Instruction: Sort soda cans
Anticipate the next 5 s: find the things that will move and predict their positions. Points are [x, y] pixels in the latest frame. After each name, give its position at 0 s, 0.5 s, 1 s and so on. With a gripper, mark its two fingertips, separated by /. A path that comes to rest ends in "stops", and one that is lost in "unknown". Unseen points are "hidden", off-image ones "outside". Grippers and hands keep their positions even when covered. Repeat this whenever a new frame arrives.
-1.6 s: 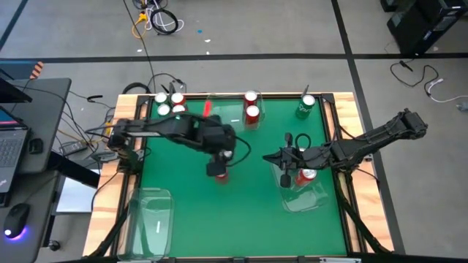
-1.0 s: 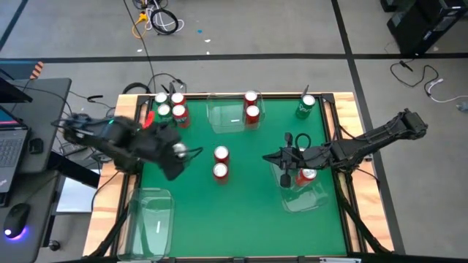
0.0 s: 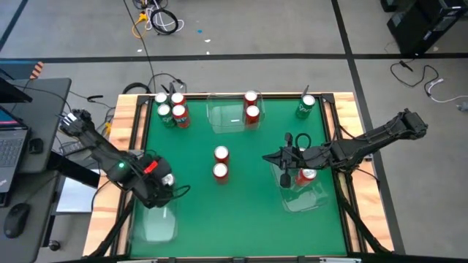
clear plastic container: [154, 210] [162, 199] [170, 188] [176, 183] [179, 180] stops
green soda can: [169, 183] [177, 176] [185, 169] [190, 164] [193, 163] stops
robot's left gripper: [166, 173]/[173, 186] [175, 168]/[183, 179] [182, 159]/[191, 168] [186, 157]/[196, 165] [189, 156]/[201, 166] [189, 151]/[200, 162] [172, 132]/[181, 141] [162, 120]/[163, 120] [162, 114]/[169, 119] [156, 111]/[166, 118] [157, 108]/[167, 114]

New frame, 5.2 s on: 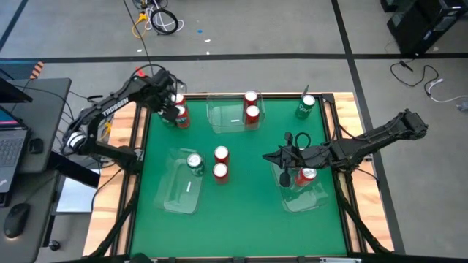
green soda can: [167, 116] [166, 117] [165, 117] [165, 117] [165, 117] [166, 117] [165, 118] [164, 118] [161, 121] [161, 125] [162, 126]
robot's left gripper: [158, 109]/[168, 114] [158, 107]/[168, 113] [156, 107]/[165, 113] [153, 104]/[166, 113] [157, 104]/[170, 113] [156, 110]/[168, 120] [157, 112]/[166, 119] [153, 113]/[161, 119] [156, 112]/[159, 115] [156, 120]/[159, 122] [162, 121]/[168, 124]

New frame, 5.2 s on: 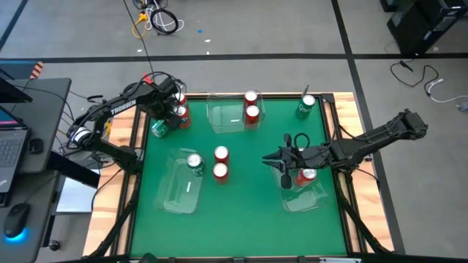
green soda can: [162, 126] [162, 126] [161, 124] [160, 125] [157, 128] [154, 131] [152, 119] [162, 107] [181, 120] [196, 136] [196, 140]
robot's left gripper: [162, 119]/[170, 124] [160, 118]/[170, 124] [159, 116]/[168, 123] [158, 120]/[168, 128] [157, 122]/[168, 129] [152, 125]/[161, 131] [148, 111]/[158, 117] [156, 103]/[164, 109] [182, 111]/[186, 123] [194, 131]/[195, 144] [195, 134]/[195, 148]
robot's right gripper: [262, 162]/[263, 159] [262, 163]/[263, 159] [262, 163]/[263, 158] [262, 165]/[263, 159] [262, 166]/[263, 158] [262, 166]/[263, 158] [261, 165]/[262, 157] [247, 159]/[247, 151] [227, 148]/[228, 141] [218, 146]/[219, 133] [199, 146]/[203, 124]

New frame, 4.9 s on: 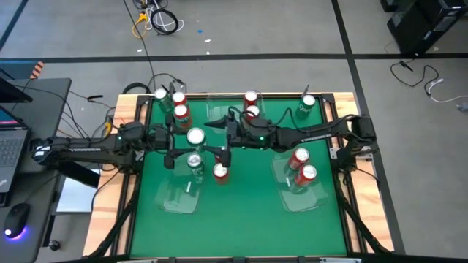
green soda can: [196, 140] [197, 141] [197, 142] [199, 146] [198, 155] [195, 169] [192, 173] [190, 177] [190, 178] [193, 178] [196, 178]
robot's left gripper: [195, 134]/[195, 147] [195, 135]/[195, 148] [196, 135]/[196, 150] [196, 136]/[196, 152] [189, 131]/[191, 147] [182, 120]/[186, 134] stops
robot's right gripper: [201, 145]/[205, 124] [188, 148]/[191, 127] [188, 147]/[190, 131] [190, 150]/[193, 133] [190, 161]/[192, 144] [185, 174]/[188, 158] [176, 183]/[179, 167] [178, 183]/[181, 168] [183, 181]/[187, 166] stops

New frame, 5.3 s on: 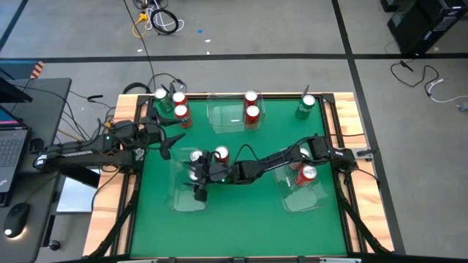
green soda can: [305, 107] [305, 107] [305, 107] hidden hidden hidden [305, 107] [303, 107] [279, 106] [249, 117] [218, 142]
robot's left gripper: [182, 121]/[186, 133] [182, 116]/[187, 127] [189, 122]/[189, 122] [190, 123]/[190, 124] [190, 124]/[190, 124] [190, 126]/[191, 126] [191, 127]/[191, 127] [191, 127]/[191, 127] [191, 127]/[191, 127] [186, 119]/[186, 119] [181, 116]/[181, 116]
robot's right gripper: [183, 183]/[186, 166] [189, 172]/[191, 159] [199, 155]/[199, 155] [223, 139]/[223, 139] [282, 107]/[282, 107] [294, 104]/[305, 99] [298, 104]/[314, 98] [294, 109]/[305, 103] [276, 105]/[286, 97] [247, 119]/[255, 107] [212, 149]/[216, 133]

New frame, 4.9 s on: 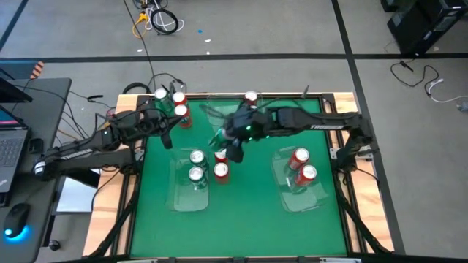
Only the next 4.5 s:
green soda can: [221, 140] [207, 150] [193, 160] hidden hidden hidden hidden hidden hidden hidden
robot's left gripper: [182, 116]/[183, 116] [178, 117]/[178, 117] [177, 123]/[177, 123] [178, 136]/[178, 136] [180, 134]/[180, 134] [188, 132]/[188, 132] [191, 134]/[191, 134] [191, 136]/[191, 136] [191, 136]/[191, 136] [192, 140]/[192, 141]
robot's right gripper: [218, 144]/[222, 129] [190, 163]/[191, 147] [188, 169]/[188, 152] [217, 175]/[215, 159] [236, 197]/[234, 181] [229, 202]/[227, 187] [224, 206]/[223, 190] [221, 205]/[222, 190] stops

